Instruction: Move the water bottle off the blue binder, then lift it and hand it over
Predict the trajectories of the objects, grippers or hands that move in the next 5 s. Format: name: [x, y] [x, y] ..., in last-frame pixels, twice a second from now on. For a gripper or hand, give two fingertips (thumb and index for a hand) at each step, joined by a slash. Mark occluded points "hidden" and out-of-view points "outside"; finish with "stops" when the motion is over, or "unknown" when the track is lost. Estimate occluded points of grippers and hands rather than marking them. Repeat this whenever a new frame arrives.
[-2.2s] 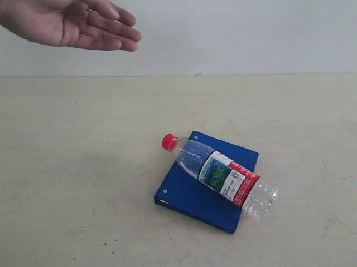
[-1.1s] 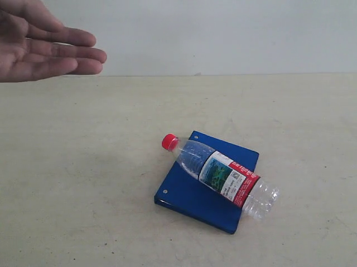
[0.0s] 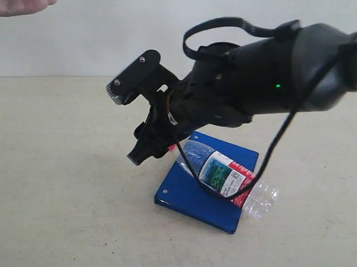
clear water bottle with red cap: [220, 176] [222, 158] [224, 140] [230, 122] [249, 104] [268, 86] [270, 83] stops
human hand: outside outside outside [60, 6]/[63, 28] [62, 10]/[65, 33] [64, 14]/[67, 37] [61, 12]/[64, 36] [64, 4]/[68, 25] [73, 4]/[76, 24] outside outside
robot's left gripper: outside outside outside outside outside outside outside outside outside outside [76, 119]/[78, 119]
robot's right gripper: [148, 141]/[171, 117] [163, 155]/[179, 129] [179, 147]/[188, 132] [206, 60]/[223, 52] [246, 48]/[264, 43] [253, 22]/[278, 14] outside outside outside [327, 254]/[342, 233] [312, 176]/[337, 185]

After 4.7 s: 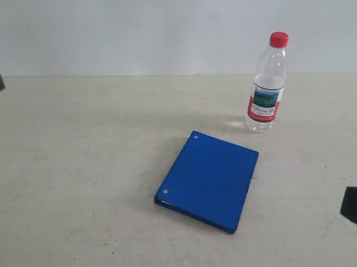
blue binder: [207, 181] [207, 181] [207, 181] [207, 181] [207, 181] [191, 176] [191, 176] [188, 172] [185, 169] stops
robot's left gripper: outside [110, 143]/[112, 144] [130, 145]/[147, 141] [132, 144]/[149, 140] [146, 153]/[160, 148] [157, 155]/[169, 148] [167, 149]/[174, 142] [154, 149]/[165, 143] [146, 139]/[157, 137] [152, 140]/[160, 141] [158, 139]/[164, 139]
robot's right gripper: [336, 205]/[351, 202] [283, 168]/[310, 179] [266, 171]/[291, 179] [237, 161]/[257, 170] [228, 173]/[247, 189] [214, 147]/[225, 165] [208, 161]/[216, 173] [197, 169]/[199, 170] [194, 173]/[194, 173] stops

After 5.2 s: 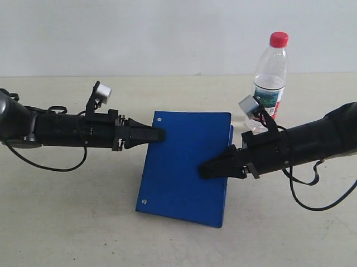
blue binder: [185, 168] [187, 163] [172, 155] [187, 174] [186, 171] [174, 158] [141, 123] [99, 75] [94, 44] [129, 6] [62, 3]
human hand: outside outside outside outside outside outside outside [96, 13]/[106, 11] [100, 5]/[109, 4] outside outside
robot's left gripper: [164, 136]/[168, 136] [165, 129]/[169, 130] [145, 123]/[148, 124] [166, 138]/[169, 140] [170, 143]/[175, 145] [158, 127]/[160, 128] [136, 116]/[141, 122] [59, 19]/[70, 26] [53, 1]/[65, 7] [49, 17]/[80, 31] outside
robot's right gripper: [196, 172]/[196, 172] [193, 176]/[199, 175] [199, 184]/[213, 185] [198, 176]/[202, 175] [196, 172]/[197, 172] [203, 168]/[216, 161] [257, 107]/[258, 107] [259, 101]/[259, 101] [258, 102]/[259, 102] [258, 102]/[259, 102] [270, 57]/[270, 57]

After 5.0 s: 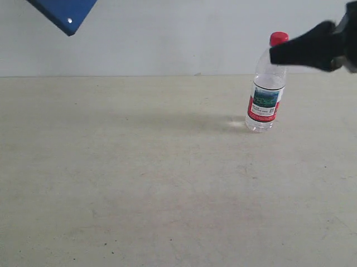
blue binder: [62, 3] [77, 4] [92, 5] [107, 7] [115, 6] [123, 5] [131, 4] [128, 7] [125, 9] [109, 16] [88, 21]
robot's right gripper: [270, 57]/[270, 57] outside outside outside outside stops

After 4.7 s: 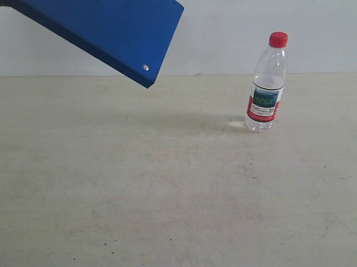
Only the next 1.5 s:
blue binder: [100, 19] [79, 22] [79, 30] [78, 38]

